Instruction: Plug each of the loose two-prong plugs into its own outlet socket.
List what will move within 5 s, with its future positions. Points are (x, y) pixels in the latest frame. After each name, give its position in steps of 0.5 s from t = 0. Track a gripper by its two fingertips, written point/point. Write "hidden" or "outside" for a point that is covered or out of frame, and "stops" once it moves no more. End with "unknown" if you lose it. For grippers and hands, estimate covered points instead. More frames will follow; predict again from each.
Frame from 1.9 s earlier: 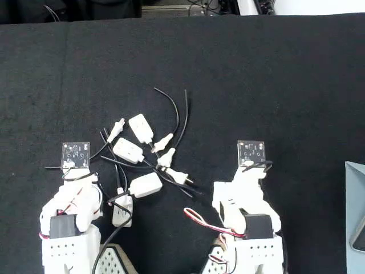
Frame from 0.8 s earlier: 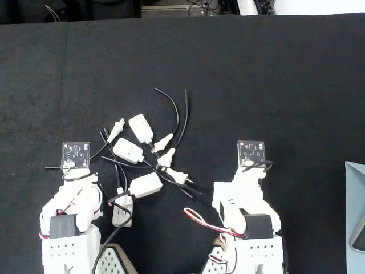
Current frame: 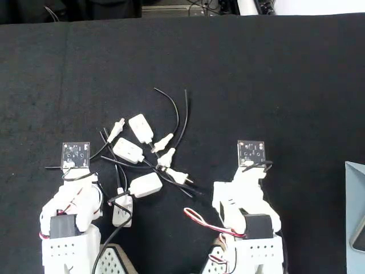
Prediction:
white two-prong plug: (166, 159) (166, 159) (166, 159) (166, 159) (166, 159) (166, 159) (166, 159) hidden hidden hidden (174, 163)
left gripper: (82, 183)/(88, 183) (80, 183)/(87, 183) (74, 177)/(81, 177) (71, 175)/(77, 174) (72, 178)/(78, 178) stops
right gripper: (236, 184)/(243, 184) (232, 183)/(239, 183) (224, 167)/(231, 166) (207, 159)/(215, 154) (180, 160)/(189, 152) (169, 174)/(185, 161) (174, 182)/(185, 169) (174, 181)/(181, 172) (187, 169)/(194, 161) (201, 156)/(208, 149) (214, 144)/(221, 138)

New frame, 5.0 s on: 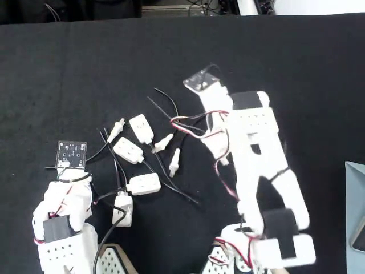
white two-prong plug: hidden hidden hidden hidden (181, 143) (175, 152) (169, 161) (166, 171) (166, 173) (177, 162) (182, 157)
left gripper: (73, 180)/(80, 180) (73, 180)/(80, 180) (73, 180)/(80, 180) (66, 161)/(75, 159) (76, 127)/(90, 123) (85, 124)/(105, 120) (95, 121)/(120, 118) (128, 133)/(153, 140) (134, 138)/(158, 146) (112, 147)/(132, 154) (124, 174)/(141, 191)
right gripper: (214, 144)/(221, 138) (211, 150)/(218, 143) (210, 155)/(217, 147) (205, 142)/(212, 136) (177, 145)/(185, 139) (169, 153)/(178, 148) (162, 162)/(171, 156) (159, 174)/(168, 167) (160, 177)/(169, 170) (168, 164)/(178, 158) (175, 157)/(185, 152)

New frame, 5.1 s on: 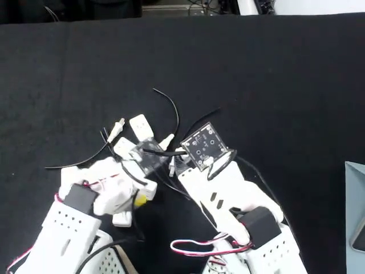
white two-prong plug: (183, 156) (183, 156) (183, 156) (183, 156) (186, 155) (185, 155) (184, 155) (189, 152) (200, 146) (213, 141) (216, 138)
white outlet socket: (141, 187) (142, 185) (143, 179) (143, 178) (143, 178) hidden (141, 161) hidden hidden hidden hidden
white two-prong plug: (164, 144) (164, 144) (164, 144) (164, 144) (164, 144) (164, 144) (164, 144) hidden hidden hidden (172, 142)
white outlet socket: (128, 151) (128, 151) (128, 151) (128, 151) (128, 151) (126, 143) (125, 139) stops
white two-prong plug: hidden hidden (123, 201) hidden hidden (123, 201) (123, 201) (127, 202) (130, 202) stops
left gripper: (129, 180)/(144, 200) (128, 172)/(146, 187) (120, 161)/(140, 174) (125, 168)/(142, 187) (138, 166)/(153, 188) (137, 158)/(152, 178) (132, 154)/(148, 173) (135, 155)/(151, 174) (139, 155)/(153, 175) (137, 155)/(152, 175) (131, 153)/(146, 172)
right gripper: (176, 156)/(186, 151) (176, 156)/(186, 151) (176, 156)/(186, 151) (176, 156)/(186, 151) (177, 156)/(188, 151) (177, 156)/(187, 151) (176, 155)/(187, 150) (181, 151)/(192, 146) (192, 145)/(203, 141) (205, 138)/(216, 135) (209, 135)/(220, 133)

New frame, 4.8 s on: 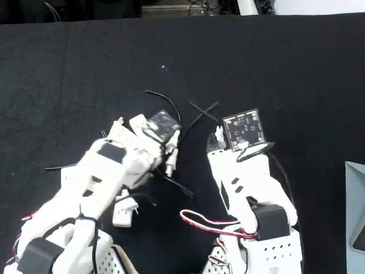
white two-prong plug: (220, 138) (211, 140) (204, 143) stops
white outlet socket: hidden hidden (142, 172) (141, 169) (142, 172) (144, 180) (144, 183) (145, 183) (145, 182) hidden hidden
white two-prong plug: (130, 202) (130, 202) (140, 206) stops
left gripper: (137, 155)/(152, 175) (121, 150)/(136, 168) (125, 164)/(139, 184) (117, 160)/(134, 175) (120, 150)/(137, 166) (124, 158)/(141, 175) (136, 170)/(151, 192) (142, 172)/(156, 196) (142, 173)/(154, 198) (139, 169)/(150, 193) (134, 158)/(145, 181)
right gripper: (212, 134)/(224, 132) (203, 137)/(215, 134) (195, 140)/(207, 137) stops

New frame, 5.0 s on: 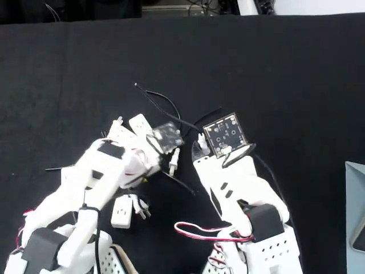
white two-prong plug: (203, 144) (198, 146) (184, 152) (165, 150) (145, 149) (139, 151) (141, 153) stops
left gripper: (134, 158)/(145, 181) (121, 159)/(136, 180) (112, 154)/(132, 168) (98, 156)/(121, 164) (85, 156)/(109, 159) (82, 146)/(107, 147) (94, 134)/(120, 134) (97, 130)/(125, 130) (81, 138)/(111, 132) (64, 147)/(96, 135) (65, 148)/(97, 137)
right gripper: (194, 142)/(206, 138) (190, 144)/(201, 140) (176, 152)/(187, 147) (155, 148)/(167, 143) (137, 148)/(148, 144) (131, 151)/(142, 146) (133, 152)/(144, 148) (135, 153)/(145, 148) (134, 153)/(145, 149) (134, 154)/(145, 149) (134, 149)/(145, 146)

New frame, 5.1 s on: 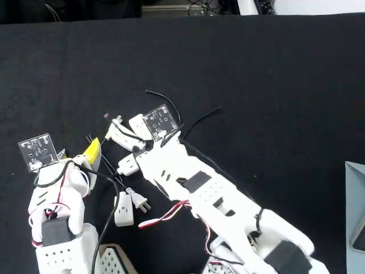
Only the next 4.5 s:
white two-prong plug: (141, 152) (143, 154) (141, 156) (140, 158) hidden (149, 117) (201, 65) hidden hidden hidden
white outlet socket: (133, 163) (133, 163) (133, 164) (133, 165) (133, 165) (139, 114) (186, 65) (191, 69) (196, 73) (201, 77)
right gripper: (134, 148)/(145, 146) (135, 151)/(147, 147) (135, 156)/(145, 151) (135, 160)/(144, 154) (135, 160)/(144, 154) (143, 112)/(155, 109) (193, 62)/(205, 61) (192, 73)/(207, 71) (190, 83)/(208, 80) (189, 94)/(209, 90)

